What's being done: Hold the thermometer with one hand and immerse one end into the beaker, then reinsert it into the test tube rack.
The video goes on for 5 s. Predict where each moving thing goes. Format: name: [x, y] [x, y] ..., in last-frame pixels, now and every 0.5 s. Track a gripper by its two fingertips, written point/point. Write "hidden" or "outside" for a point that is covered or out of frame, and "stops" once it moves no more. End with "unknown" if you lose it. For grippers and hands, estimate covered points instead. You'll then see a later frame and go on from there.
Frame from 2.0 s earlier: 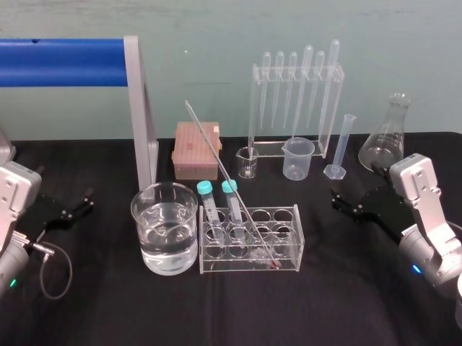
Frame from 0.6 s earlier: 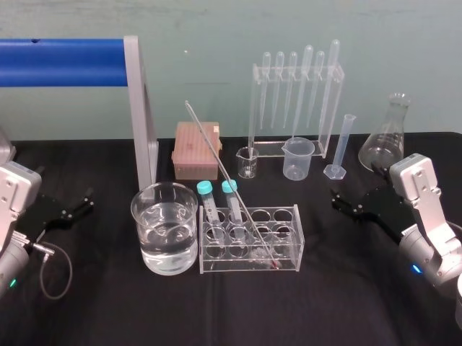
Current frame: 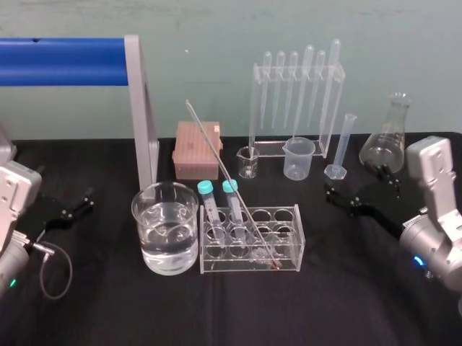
glass thermometer with red tip: [232, 185] [232, 185] [232, 185] [232, 185] [232, 185] [232, 184] [232, 183] [233, 164] [234, 101] [191, 100] [160, 114]
robot's right gripper: [326, 179]/[363, 162] [270, 171]/[298, 150] [202, 167]/[229, 140] [180, 158]/[210, 131] [181, 156]/[209, 131] [187, 150]/[203, 136] [197, 145]/[199, 142] [199, 135]/[201, 133] [218, 47]/[221, 45] outside [132, 73]/[134, 71]

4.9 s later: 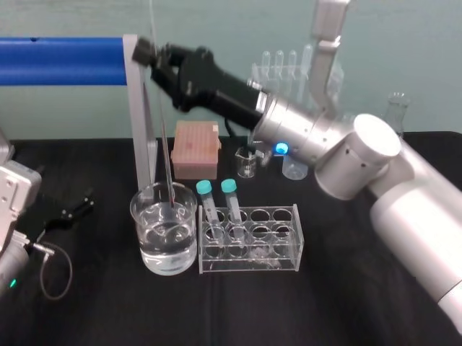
glass thermometer with red tip: [160, 99] [159, 156] [159, 158] [159, 160] [160, 162] [160, 164] [160, 165] stops
robot's right gripper: [134, 47]/[136, 44] [132, 114]/[134, 111] [133, 119]/[135, 116] [132, 118]/[134, 115] [132, 121]/[134, 118] [132, 123]/[134, 121] [131, 125]/[133, 122] [131, 128]/[133, 125] [132, 130]/[134, 127] stops

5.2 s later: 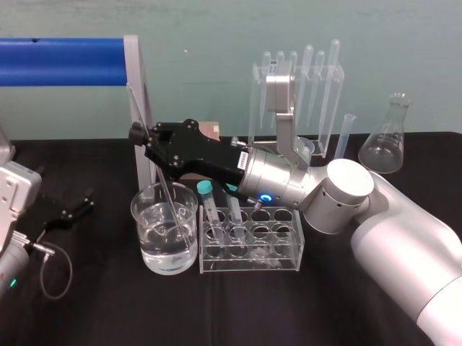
glass thermometer with red tip: [159, 168] [158, 168] [158, 168] [157, 161] [169, 119] [228, 74] [268, 125] [255, 154] [250, 168] [246, 172] [247, 172]
robot's right gripper: [129, 131]/[131, 128] [128, 130]/[130, 128] [128, 130]/[130, 127] [128, 130]/[129, 127] [136, 50]/[138, 48] [228, 8]/[230, 6] [252, 81]/[254, 79] [236, 110]/[238, 107] [229, 133]/[231, 130] [223, 132]/[225, 130] [224, 132]/[226, 129]

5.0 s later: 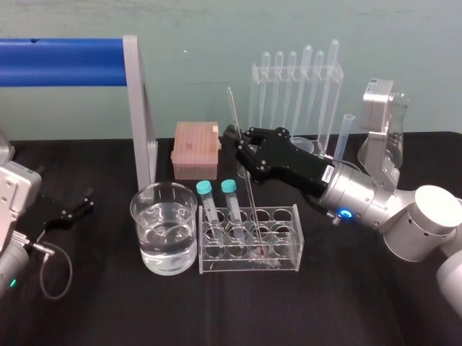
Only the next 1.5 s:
glass thermometer with red tip: [247, 172] [235, 182] stops
robot's right gripper: [224, 132]/[226, 129] [216, 136]/[227, 122] [219, 132]/[243, 107] [317, 143]/[354, 138]

